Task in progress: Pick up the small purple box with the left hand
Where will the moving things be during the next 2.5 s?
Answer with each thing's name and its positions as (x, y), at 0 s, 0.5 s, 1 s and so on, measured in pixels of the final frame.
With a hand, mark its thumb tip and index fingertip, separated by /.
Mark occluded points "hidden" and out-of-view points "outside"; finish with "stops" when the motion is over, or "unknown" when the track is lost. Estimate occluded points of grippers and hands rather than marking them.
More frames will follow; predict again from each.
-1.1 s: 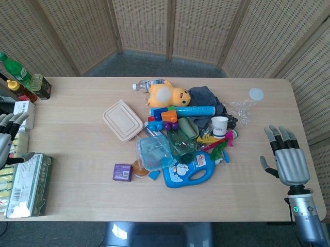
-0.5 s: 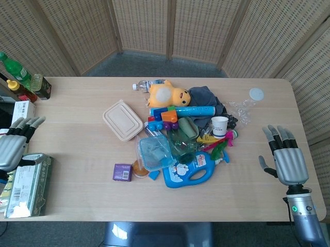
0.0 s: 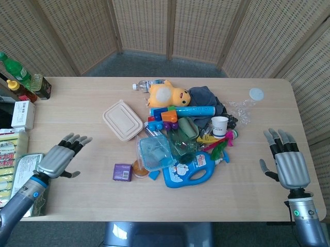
small purple box: (122, 172) (122, 172) (122, 172) (122, 172) (120, 157) (113, 129)
left hand: (80, 172)/(92, 138) (104, 180)/(119, 150) (119, 183)/(133, 156) (122, 182)/(132, 161) (123, 167)/(129, 146) (118, 139)/(125, 116)
right hand: (261, 160)/(265, 131) (266, 163)/(272, 134) (272, 164)/(279, 136) (275, 165)/(282, 137) stops

